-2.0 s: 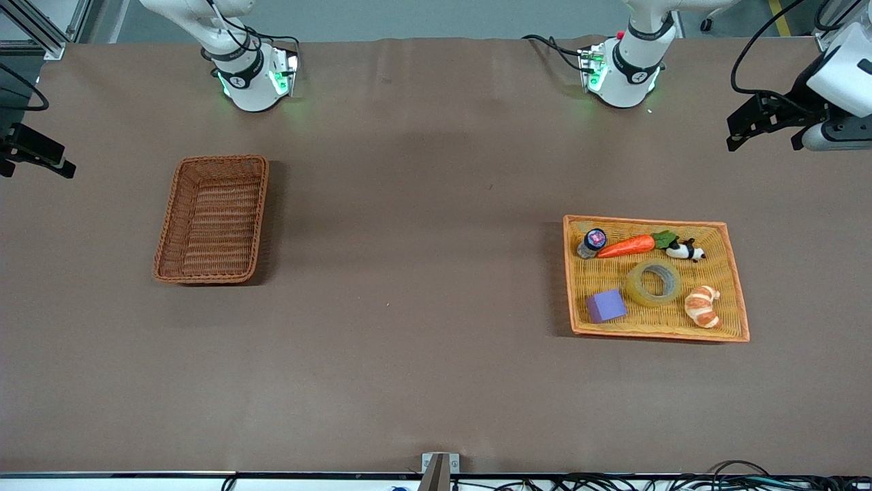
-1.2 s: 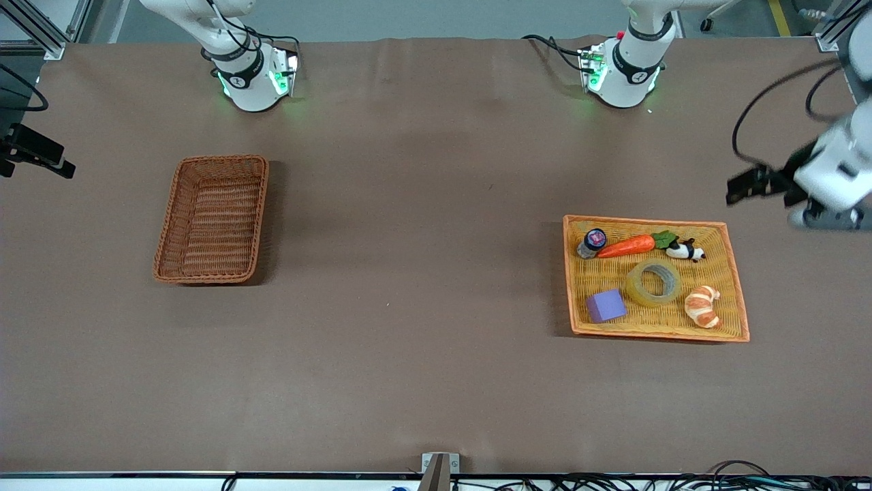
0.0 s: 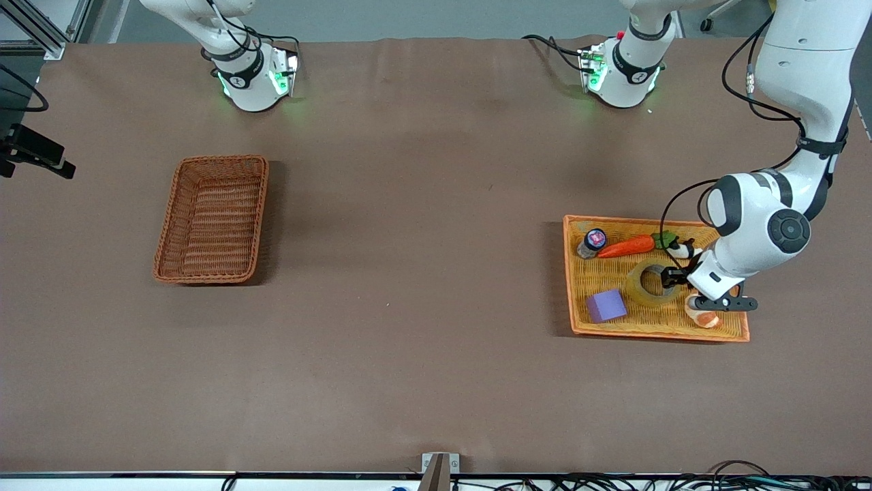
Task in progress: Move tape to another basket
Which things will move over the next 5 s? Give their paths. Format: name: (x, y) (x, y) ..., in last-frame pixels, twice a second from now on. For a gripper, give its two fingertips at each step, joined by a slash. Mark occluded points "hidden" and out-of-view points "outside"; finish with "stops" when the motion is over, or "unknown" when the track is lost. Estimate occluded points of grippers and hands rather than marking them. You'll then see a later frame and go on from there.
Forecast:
yellowish tape roll: (654, 282) (660, 287) (634, 261) (535, 253) (435, 239) (417, 239) (399, 240) stops
robot's left gripper: (666, 285)/(689, 286) (679, 289)/(687, 289) (654, 260)/(663, 260) (548, 250)/(557, 247) (451, 231)/(459, 228) (415, 232)/(421, 229) (407, 239)/(425, 231) (498, 242)/(542, 226) (676, 219)/(735, 207) (753, 166)/(816, 162) (772, 157)/(835, 157)
robot's right gripper: (15, 171)/(71, 173) (13, 171)/(69, 173) (13, 171)/(69, 173) (13, 171)/(69, 173) (13, 172)/(69, 174) (13, 173)/(69, 175) (18, 174)/(73, 175) (165, 206)/(214, 206) (321, 233)/(361, 234) (354, 247)/(390, 246) (366, 242)/(402, 238)

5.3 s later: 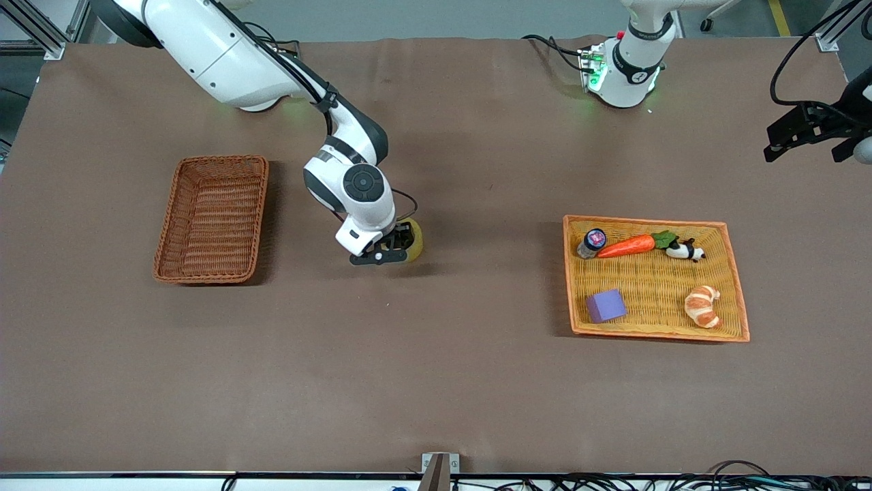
yellowish tape roll: (399, 240) (402, 241) (368, 240) (299, 232) (214, 216) (209, 204) (220, 206) (224, 210) stops
robot's left gripper: (768, 158)/(831, 158) (753, 161)/(813, 163) (738, 160)/(798, 164) (737, 163)/(799, 166) (735, 164)/(798, 168) (737, 167)/(800, 171) (732, 181)/(794, 185) stops
robot's right gripper: (366, 245)/(400, 242) (377, 247)/(388, 246) (361, 249)/(370, 250) (273, 234)/(283, 235) (178, 223)/(188, 222) (186, 211)/(194, 210) (198, 212)/(206, 210) (198, 217)/(214, 214) (147, 211)/(186, 206) (63, 202)/(115, 205) (5, 174)/(64, 178)

